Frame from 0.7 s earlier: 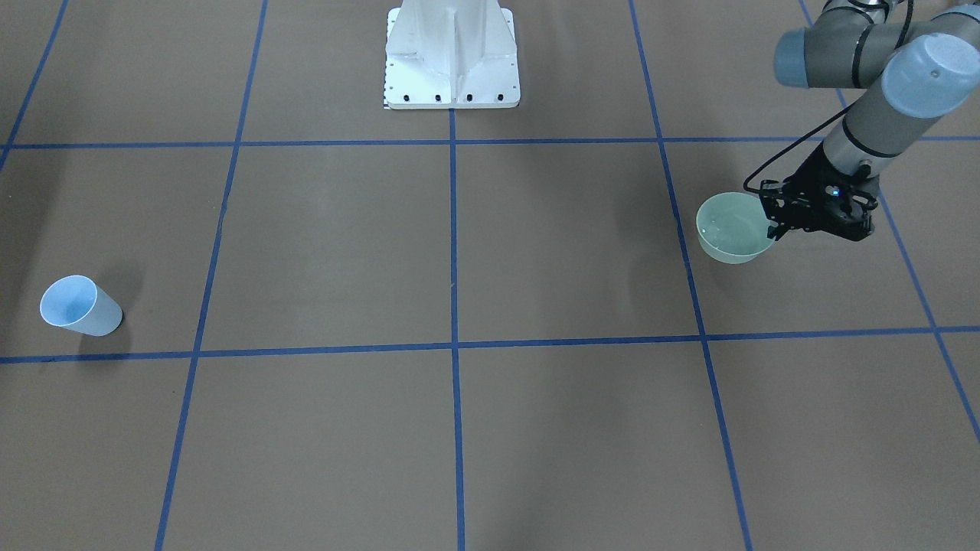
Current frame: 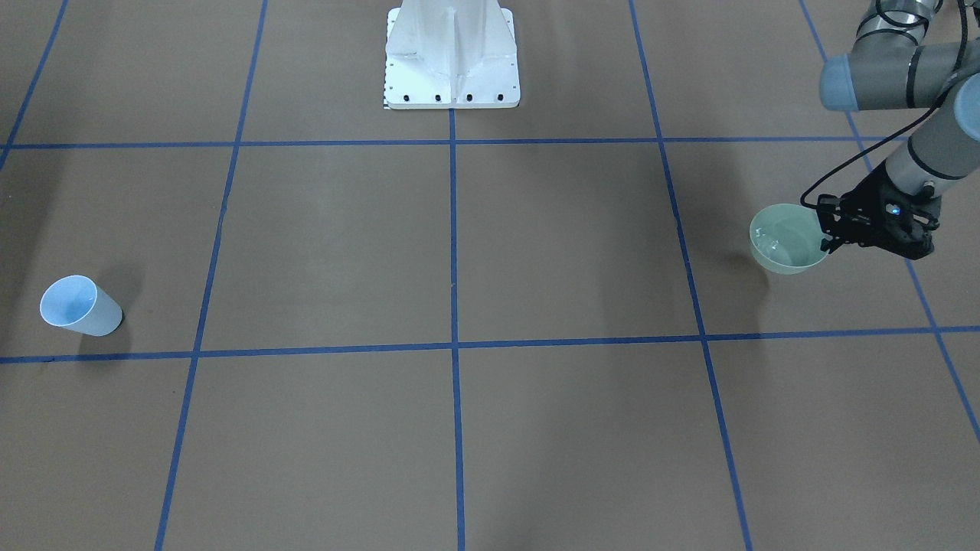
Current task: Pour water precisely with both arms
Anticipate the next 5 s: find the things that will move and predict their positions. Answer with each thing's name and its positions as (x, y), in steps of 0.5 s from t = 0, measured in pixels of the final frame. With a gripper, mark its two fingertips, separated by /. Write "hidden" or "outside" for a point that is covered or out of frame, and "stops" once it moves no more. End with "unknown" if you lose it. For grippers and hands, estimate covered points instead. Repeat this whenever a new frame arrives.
pale green bowl: (789, 239) (799, 248) (809, 257) stops
robot's left gripper: (844, 258)/(843, 258) (854, 269)/(842, 264) (914, 276)/(872, 259) outside outside outside outside outside outside stops

